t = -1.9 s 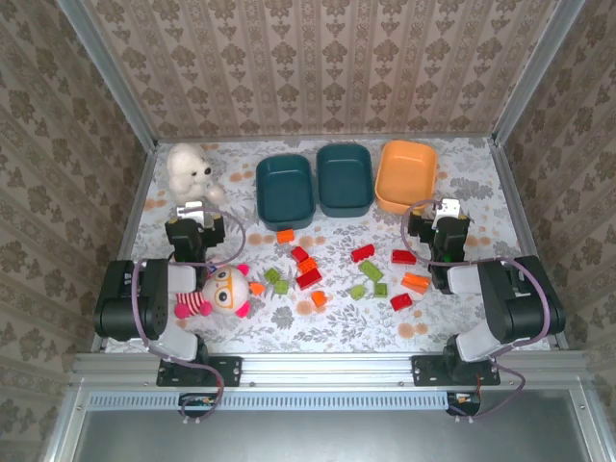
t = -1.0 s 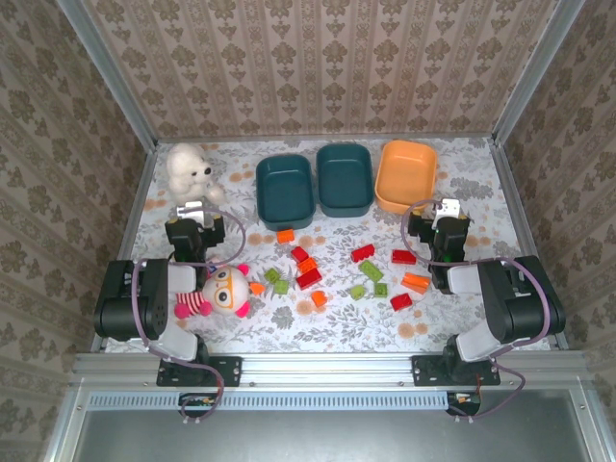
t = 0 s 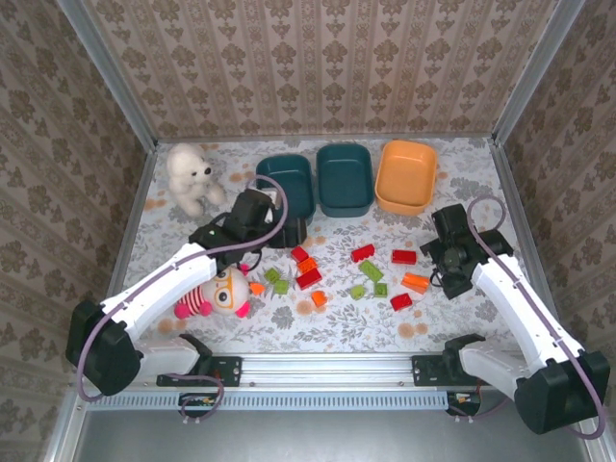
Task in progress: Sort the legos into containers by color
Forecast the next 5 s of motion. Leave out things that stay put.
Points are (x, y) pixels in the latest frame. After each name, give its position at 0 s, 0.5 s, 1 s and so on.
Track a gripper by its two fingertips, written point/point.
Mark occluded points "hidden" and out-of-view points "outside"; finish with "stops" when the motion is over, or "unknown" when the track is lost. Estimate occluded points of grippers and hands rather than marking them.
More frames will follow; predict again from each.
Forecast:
long orange lego brick: (415, 282) (415, 282) (416, 282) (415, 274) (408, 228) (402, 182) stops
robot's left gripper: (254, 221)/(286, 218) (275, 230)/(307, 235) (277, 231)/(308, 237) (276, 231)/(308, 236) (263, 224)/(295, 224) (252, 222)/(284, 218) (243, 242)/(273, 236) (244, 248)/(272, 241) (253, 245)/(278, 234) (272, 249)/(290, 237) (282, 247)/(290, 241)
robot's right gripper: (431, 258)/(446, 287) (418, 266)/(418, 293) (418, 271)/(415, 292) (422, 279)/(422, 289) (418, 201)/(423, 210) (402, 176)/(408, 184) (399, 170)/(409, 183) (391, 142)/(407, 155) (367, 216)/(389, 219) (360, 237)/(383, 235) (360, 237)/(383, 235)

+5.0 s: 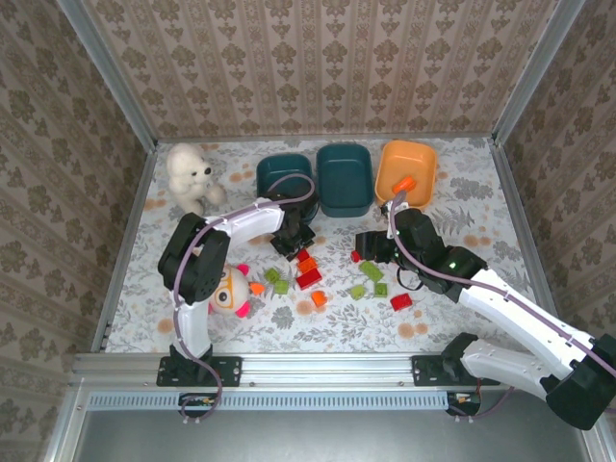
small red lego brick: (301, 254) (294, 224) (283, 187) (291, 194) stops
long green lego brick: (371, 270) (371, 270) (371, 270) (371, 270) (371, 271) (372, 271) (369, 252) (341, 188) stops
robot's left gripper: (282, 247)/(290, 241) (270, 209)/(279, 204) (260, 176)/(269, 173) (266, 186)/(281, 181) (249, 180)/(268, 171) (236, 223)/(256, 214) (239, 225)/(259, 216) (237, 229)/(257, 220) (227, 245)/(248, 236) (227, 254)/(249, 245) (235, 256)/(256, 248)
robot's right gripper: (360, 237)/(383, 235) (357, 233)/(381, 230) (345, 215)/(371, 213) (362, 248)/(387, 244) (357, 265)/(379, 257) (364, 273)/(376, 267) (365, 258)/(373, 255) (337, 180)/(345, 180) (335, 178)/(350, 180) (337, 153)/(355, 155) (355, 205)/(374, 204)

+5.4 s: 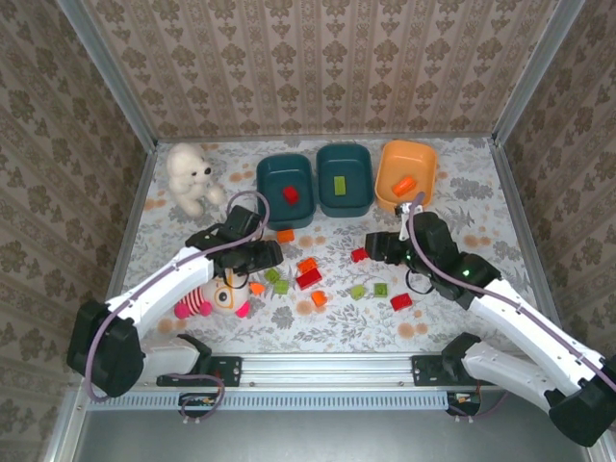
long red lego brick: (308, 279) (308, 279) (308, 279) (308, 279) (308, 281) (309, 276) (291, 225) (280, 201) (280, 207) stops
robot's left gripper: (241, 256)/(262, 249) (248, 256)/(269, 250) (284, 251)/(309, 254) (285, 262)/(306, 273) (290, 265)/(304, 274) (294, 266)/(302, 271) (263, 194)/(273, 194) (257, 200)/(266, 199) (257, 203)/(274, 200) (224, 202)/(248, 193) (203, 250)/(227, 239)
robot's right gripper: (369, 238)/(391, 237) (375, 244)/(398, 243) (373, 246)/(396, 245) (375, 247)/(398, 246) (375, 248)/(399, 248) (375, 249)/(398, 249) (365, 238)/(388, 237) (359, 234)/(382, 233) (344, 237)/(367, 232) (297, 250)/(321, 247) (299, 258)/(321, 265)

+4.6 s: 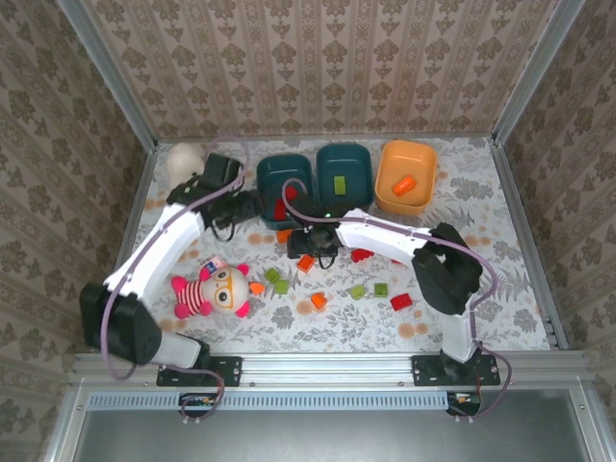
medium orange lego brick: (306, 262) (306, 263) hidden (409, 197) (408, 197) hidden (410, 197) (410, 197) (410, 197) hidden hidden
small green lego brick: (272, 275) (272, 275) (272, 275) (272, 275) (272, 275) (272, 275) (272, 275) (272, 275) (279, 272) (305, 230) (330, 202)
robot's left gripper: (216, 214)/(241, 204) (202, 251)/(226, 239) (215, 250)/(240, 240) (265, 240)/(289, 238) (283, 236)/(307, 239) (256, 249)/(282, 248) (241, 262)/(265, 260) (247, 267)/(270, 262) (259, 266)/(271, 263) (284, 216)/(294, 214) (319, 179)/(329, 179)
robot's right gripper: (295, 252)/(319, 252) (300, 259)/(319, 266) (316, 245)/(323, 248) (407, 188)/(414, 191) (407, 191)/(416, 195) (391, 174)/(411, 182) (348, 217)/(370, 219) (349, 223)/(371, 224) (349, 223)/(371, 224) (365, 216)/(388, 218) (386, 215)/(410, 219)

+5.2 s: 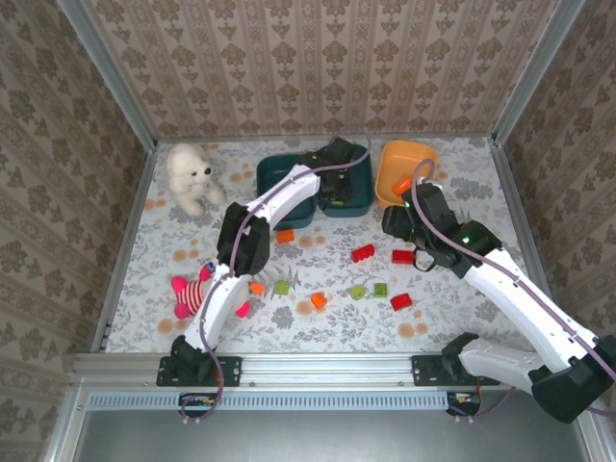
robot's left gripper: (321, 186)/(330, 187) (317, 182)/(334, 183) (261, 159)/(280, 153) (221, 230)/(241, 223) (205, 243)/(225, 235) (193, 253)/(213, 243) (185, 258)/(205, 248) (185, 258)/(206, 249) (186, 258)/(206, 249) (187, 257)/(208, 248) (199, 255)/(219, 246)
robot's right gripper: (392, 216)/(416, 221) (398, 218)/(422, 223) (375, 221)/(399, 220) (347, 234)/(370, 228) (311, 287)/(332, 273) (279, 252)/(308, 242) (266, 286)/(284, 270) (252, 298)/(266, 278) (252, 297)/(262, 283) (261, 280)/(266, 275) (260, 269)/(273, 255)

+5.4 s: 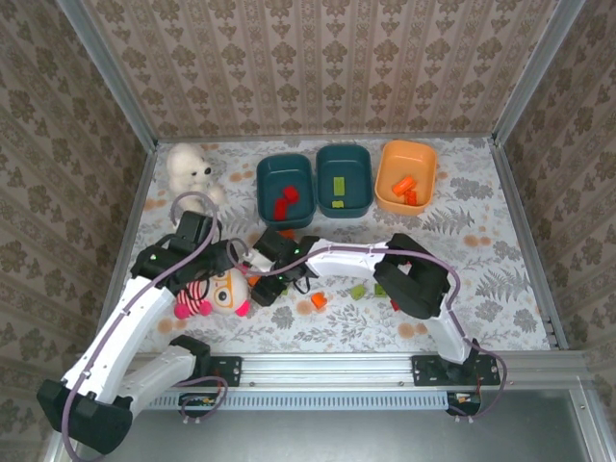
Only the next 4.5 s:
small orange lego brick: (255, 283) hidden hidden hidden hidden hidden (401, 200) hidden (401, 200) (401, 200)
robot's left gripper: (189, 258)/(209, 249) (172, 267)/(192, 256) (173, 267)/(193, 256) (207, 257)/(226, 249) (246, 233)/(266, 228) (254, 227)/(274, 224) (261, 223)/(282, 222) (321, 225)/(341, 235) (340, 231)/(358, 243) (345, 225)/(349, 228)
robot's right gripper: (258, 298)/(271, 279) (251, 289)/(263, 274) (264, 281)/(270, 274) (297, 230)/(306, 226) (390, 187)/(400, 188) (397, 197)/(407, 200) (390, 180)/(410, 184) (398, 211)/(422, 217) (416, 257)/(441, 263) (411, 256)/(437, 262)

